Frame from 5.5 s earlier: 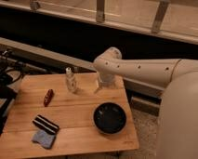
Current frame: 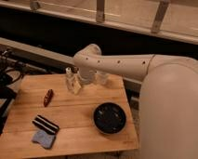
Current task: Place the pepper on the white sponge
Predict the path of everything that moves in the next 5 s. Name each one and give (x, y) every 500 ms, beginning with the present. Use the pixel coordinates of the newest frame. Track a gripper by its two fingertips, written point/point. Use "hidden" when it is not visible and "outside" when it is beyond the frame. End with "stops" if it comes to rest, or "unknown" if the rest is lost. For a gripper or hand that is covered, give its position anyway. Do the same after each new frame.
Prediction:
robot's right gripper: (76, 94)/(94, 84) (74, 94)/(91, 84) (73, 94)/(89, 83) (71, 93)/(88, 82) (70, 93)/(86, 82) (65, 91)/(82, 81) (49, 91)/(68, 82) (48, 94)/(67, 84) (46, 98)/(65, 88) (38, 96)/(57, 86) (25, 93)/(45, 83)

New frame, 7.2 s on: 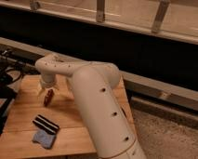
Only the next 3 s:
robot's right gripper: (38, 97)/(57, 90) (38, 97)/(57, 91) (37, 98)/(56, 91) (37, 98)/(56, 92) (38, 99)/(56, 94) (36, 101)/(54, 96) (41, 100)/(52, 97)

